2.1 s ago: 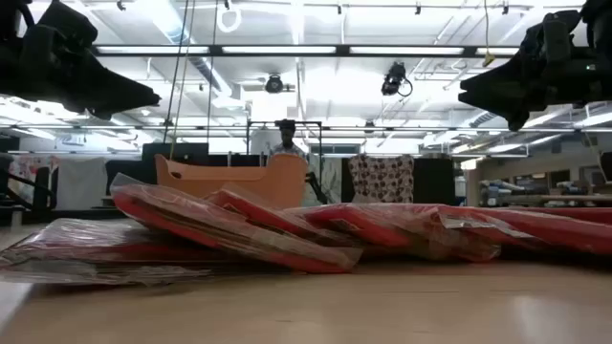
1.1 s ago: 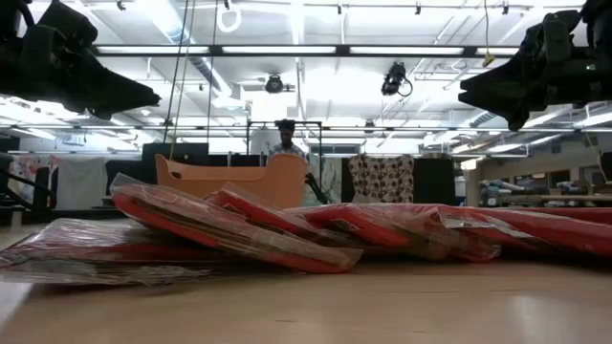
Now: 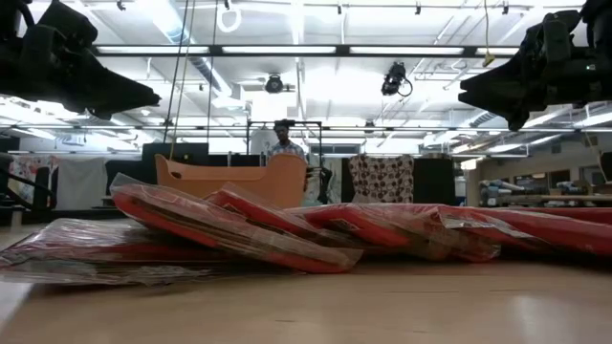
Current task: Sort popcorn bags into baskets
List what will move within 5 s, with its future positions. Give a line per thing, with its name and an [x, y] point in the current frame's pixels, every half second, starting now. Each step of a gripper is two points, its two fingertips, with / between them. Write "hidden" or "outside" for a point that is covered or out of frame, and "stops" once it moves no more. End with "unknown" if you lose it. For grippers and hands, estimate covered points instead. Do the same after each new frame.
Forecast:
red popcorn bag: [572, 223] [572, 223] [572, 223] [572, 223] [572, 223] [572, 223] [572, 223] [572, 223] [572, 223] [572, 223] [526, 188]
robot's left gripper: [158, 99]/[154, 94] [158, 99]/[154, 94] [161, 78]/[157, 69] [142, 16]/outside [150, 19]/[141, 2] [152, 14]/outside [151, 11]/outside stops
robot's right gripper: [459, 87]/[457, 97] [459, 87]/[457, 98] [459, 73]/[457, 86] [459, 49]/[457, 64] [433, 104]/[434, 111] [458, 169]/[456, 166] [551, 154]/[537, 150] outside outside outside outside

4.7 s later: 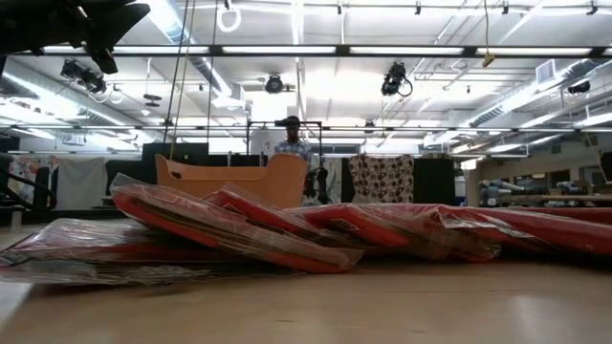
red popcorn bag: [572, 223] [496, 166] [420, 109] [305, 104] [236, 120] [236, 147] hidden hidden hidden hidden hidden
robot's left gripper: [150, 8]/outside [150, 9]/outside [151, 12]/outside [149, 12]/outside [142, 3]/outside [147, 12]/outside [151, 19]/[142, 2] stops
robot's right gripper: outside outside [494, 97]/[493, 95] [336, 96]/[335, 94] [258, 109]/[257, 107] [264, 134]/[264, 131] [270, 150]/[270, 139] [251, 140]/[251, 132] [288, 164]/[288, 154] [282, 145]/[282, 133] [284, 141]/[283, 135]

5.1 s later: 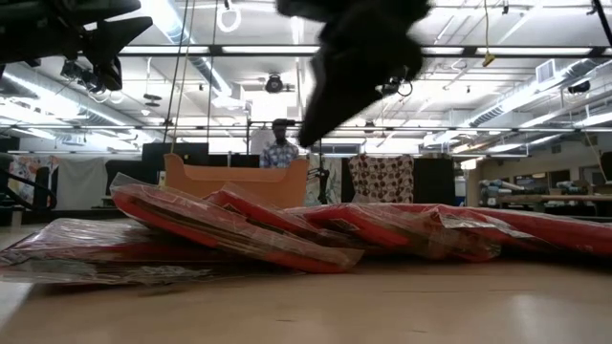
red popcorn bag: [540, 231] [540, 231] [539, 230] [538, 229] [536, 228] [515, 202] [480, 159] [420, 137] [352, 122] [285, 106] [245, 129]
red popcorn bag: [438, 223] [438, 223] [436, 223] [433, 223] [430, 223] [419, 218] [403, 210] [416, 213] [435, 218] [455, 224] [455, 224]
robot's left gripper: [152, 21]/[143, 4] [152, 21]/[143, 4] [151, 21]/[143, 3] [152, 27]/[144, 9] [153, 32]/[145, 14] [153, 32]/[145, 14] [153, 32]/[145, 14] [153, 33]/[145, 15] [153, 33]/[145, 15] stops
robot's right gripper: [312, 146]/[309, 140] [510, 168]/[486, 163] [552, 210]/[528, 182] [595, 267]/[569, 222] outside [593, 202]/[592, 201] [498, 130]/[498, 130] [353, 79]/[353, 79] [308, 37]/[308, 37] [277, 83]/[277, 83] [239, 102]/[239, 101]

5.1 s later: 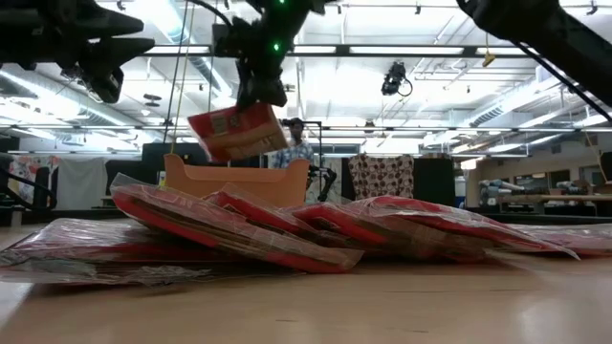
red popcorn bag: [238, 132] [249, 150] hidden hidden hidden hidden hidden hidden hidden hidden hidden
red popcorn bag: [231, 229] [231, 229] [231, 229] [231, 229] [231, 229] [231, 229] [231, 229] [231, 229] [231, 229] [228, 221] [217, 181]
robot's left gripper: [154, 41]/[146, 25] [154, 48]/[145, 33] [149, 43]/[138, 27] [157, 63]/[146, 48] [176, 61]/[165, 45] outside [241, 58]/[233, 41] [205, 110]/[165, 106] [183, 156]/[125, 193] [181, 209]/[147, 237] [155, 123]/[149, 126]
robot's right gripper: [238, 107]/[238, 106] [247, 126]/[247, 125] [270, 119]/[268, 114] [310, 66]/[308, 68] [325, 91]/[319, 92] [383, 87]/[377, 87] [446, 53]/[436, 55] [466, 45]/[457, 47] [470, 47]/[460, 50] stops

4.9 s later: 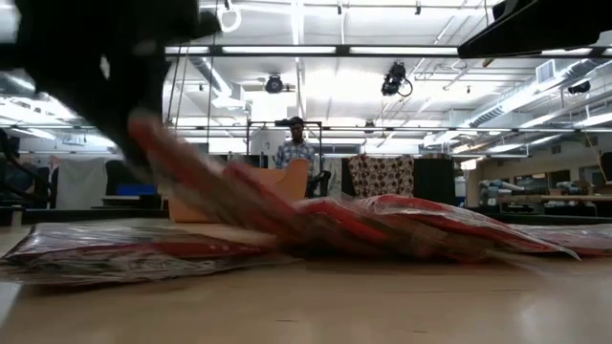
red popcorn bag: [216, 187] [222, 155] [228, 130] hidden hidden hidden hidden hidden hidden hidden hidden
red popcorn bag: [134, 253] [134, 253] [134, 253] [134, 253] [134, 253] [134, 253] [148, 252] [198, 200] [223, 80] hidden hidden
red popcorn bag: [275, 204] [270, 222] [266, 236] [266, 236] [266, 236] [266, 236] [266, 236] [272, 234] [274, 228] stops
red popcorn bag: [390, 230] [396, 233] [401, 236] stops
red popcorn bag: [457, 223] [462, 226] [467, 228] stops
robot's left gripper: [161, 162]/[155, 166] [198, 105]/[197, 107] [213, 133]/[213, 136] [213, 161]/[215, 171] [227, 153]/[214, 165] [143, 172]/[56, 208] [112, 229]/[47, 267] [117, 175]/[111, 179] [210, 88]/[210, 90] [229, 137]/[230, 139] [260, 145]/[265, 146]
robot's right gripper: [470, 52]/[460, 55] [469, 46]/[459, 49] [469, 48]/[459, 50] [469, 48]/[459, 50] [469, 46]/[459, 49] [467, 39]/[457, 43] [467, 38]/[457, 42] [467, 38]/[457, 42] [469, 37]/[458, 41] [470, 39]/[459, 42] [471, 42]/[460, 45]

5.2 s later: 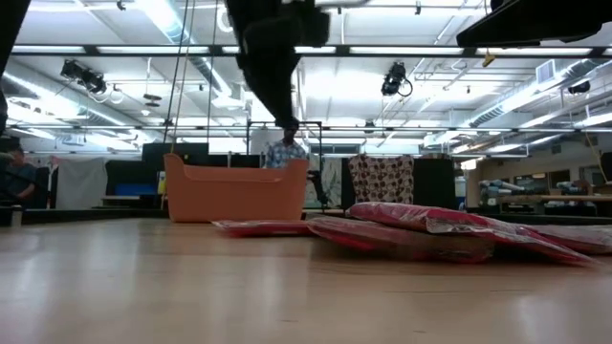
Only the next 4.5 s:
red popcorn bag: [274, 228] [274, 228] [274, 228] [279, 227] [273, 202] [269, 79] [244, 135] [226, 179] stops
robot's left gripper: [287, 129]/[292, 128] [274, 187]/[273, 207] [268, 215]/[269, 237] [258, 229]/[257, 241] [235, 196]/[234, 197] [239, 80]/[239, 81] [215, 144]/[215, 146] [247, 152]/[246, 164] [296, 144]/[280, 162] [381, 179]/[366, 204]

